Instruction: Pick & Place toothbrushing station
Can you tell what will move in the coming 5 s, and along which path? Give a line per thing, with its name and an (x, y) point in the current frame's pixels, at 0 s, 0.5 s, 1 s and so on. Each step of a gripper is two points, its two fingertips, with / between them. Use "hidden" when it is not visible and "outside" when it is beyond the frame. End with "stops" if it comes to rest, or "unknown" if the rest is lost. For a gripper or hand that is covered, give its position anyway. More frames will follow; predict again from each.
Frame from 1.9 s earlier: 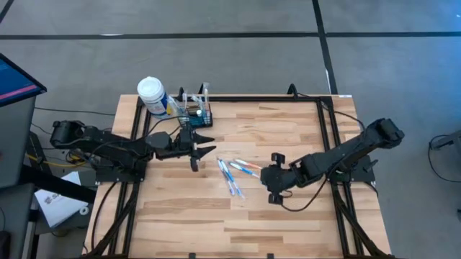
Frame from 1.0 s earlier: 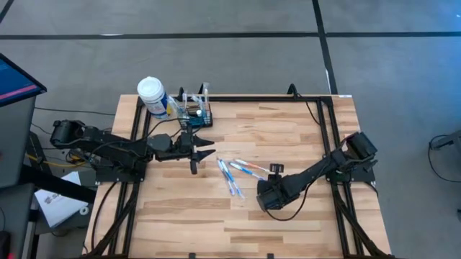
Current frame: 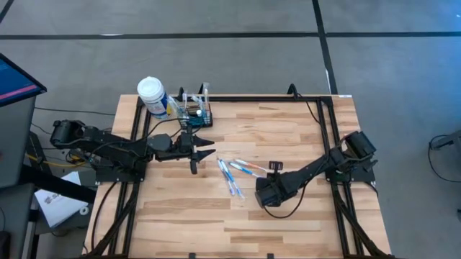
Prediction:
blue and white wrapped toothbrush: (245, 170) (245, 171) (243, 171) (244, 174) (250, 181) (251, 182) (248, 179) stops
robot's left gripper: (214, 143)/(216, 150) (214, 143)/(216, 150) (215, 147)/(216, 154) (217, 162)/(216, 168) (235, 171)/(235, 177) (240, 172)/(240, 177) (241, 165)/(241, 169) (244, 168)/(243, 173) (246, 163)/(244, 172) stops
robot's right gripper: (268, 182)/(268, 179) (269, 180)/(269, 180) (263, 181)/(263, 181) (259, 176)/(259, 176) (258, 171)/(258, 171) (255, 167)/(255, 167) (253, 163)/(253, 163) stops

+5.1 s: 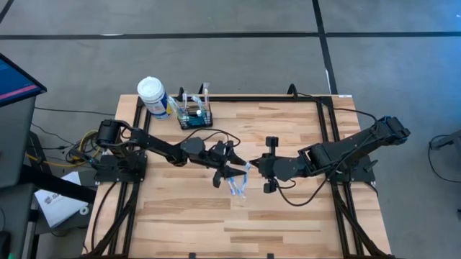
blue and white wrapped toothbrush: (246, 178) (246, 178) (247, 178) (246, 178) (246, 177) (246, 176) (234, 157) (215, 130) (205, 117) (199, 110) (193, 103)
robot's left gripper: (248, 166)/(246, 173) (249, 168)/(247, 175) (250, 170)/(249, 176) (250, 172)/(250, 172) (250, 171)/(250, 171) (250, 170)/(250, 170) (237, 151)/(237, 152) (214, 121)/(214, 122) (202, 107)/(202, 107) (195, 102)/(195, 102) (190, 96)/(190, 96)
robot's right gripper: (250, 162)/(250, 162) (250, 162)/(250, 162) (250, 162)/(250, 162) (250, 162)/(250, 162) (252, 162)/(252, 161) (257, 164)/(257, 156) (265, 162)/(265, 156) stops

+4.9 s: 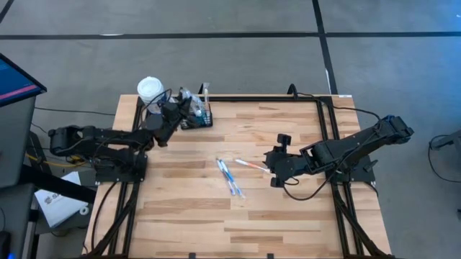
blue and white wrapped toothbrush: (193, 103) (195, 103) (198, 102) (200, 102) (202, 101) (203, 102) (205, 105) (207, 109) stops
robot's left gripper: (191, 97)/(191, 97) (193, 96)/(193, 96) (200, 94)/(200, 94) (202, 95)/(202, 95) (202, 95)/(203, 95) (201, 97)/(202, 97) (205, 103)/(206, 103) (206, 104)/(207, 105) (206, 105)/(209, 107) (204, 100)/(208, 102) (206, 108)/(209, 111)

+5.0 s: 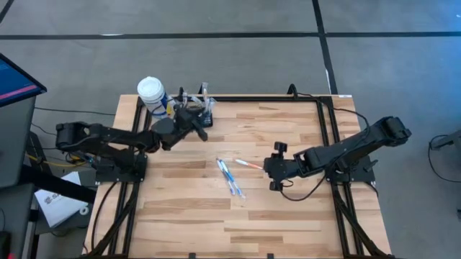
robot's left gripper: (206, 108)/(209, 111) (217, 131)/(219, 135) (218, 135)/(219, 139) (218, 135)/(219, 139) (218, 136)/(219, 140) (220, 142)/(221, 146) (230, 163)/(229, 168) (249, 172)/(248, 177) (250, 164)/(250, 173) (254, 168)/(253, 176) (253, 170)/(252, 174)
robot's right gripper: (263, 168)/(264, 162) (269, 169)/(271, 164) (273, 177)/(274, 172) (273, 177)/(275, 172) (273, 173)/(273, 172) (268, 174)/(268, 174) (262, 174)/(262, 174) stops

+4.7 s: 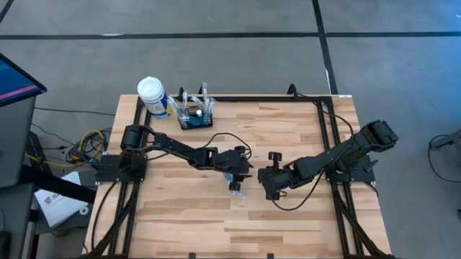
orange and white wrapped toothbrush: hidden hidden hidden hidden hidden hidden hidden (183, 115) (178, 110) (178, 104) (181, 101)
robot's left gripper: (253, 168)/(252, 176) (253, 172)/(253, 172) (253, 169)/(253, 170) (245, 162)/(245, 162) (234, 150)/(234, 150) (212, 134)/(212, 135) (199, 122)/(199, 123) (187, 110)/(188, 110) (179, 101)/(180, 101) (177, 96)/(178, 97) (185, 91)/(186, 91)
robot's right gripper: (262, 175)/(262, 175) (261, 175)/(261, 175) (262, 172)/(262, 172) (261, 171)/(261, 171) (261, 171)/(261, 171) (259, 171)/(259, 171) (258, 171)/(258, 171) (258, 172)/(258, 171) (258, 168)/(258, 168) (257, 163)/(257, 163) (258, 162)/(258, 162)

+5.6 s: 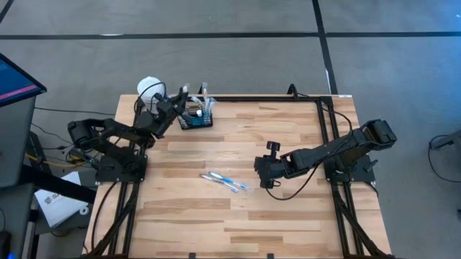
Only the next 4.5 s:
orange and white wrapped toothbrush: (185, 99) (185, 100) (185, 101) (184, 102) (182, 104) (181, 106) (181, 106) (181, 106) (183, 109) (184, 110)
robot's left gripper: (187, 91)/(188, 92) (187, 95)/(188, 96) (187, 97)/(188, 97) (186, 96)/(187, 97) (185, 96)/(186, 96) (182, 98)/(183, 98) (181, 99)/(182, 99) (182, 100)/(182, 100) (183, 101)/(183, 102) (186, 102)/(187, 103)

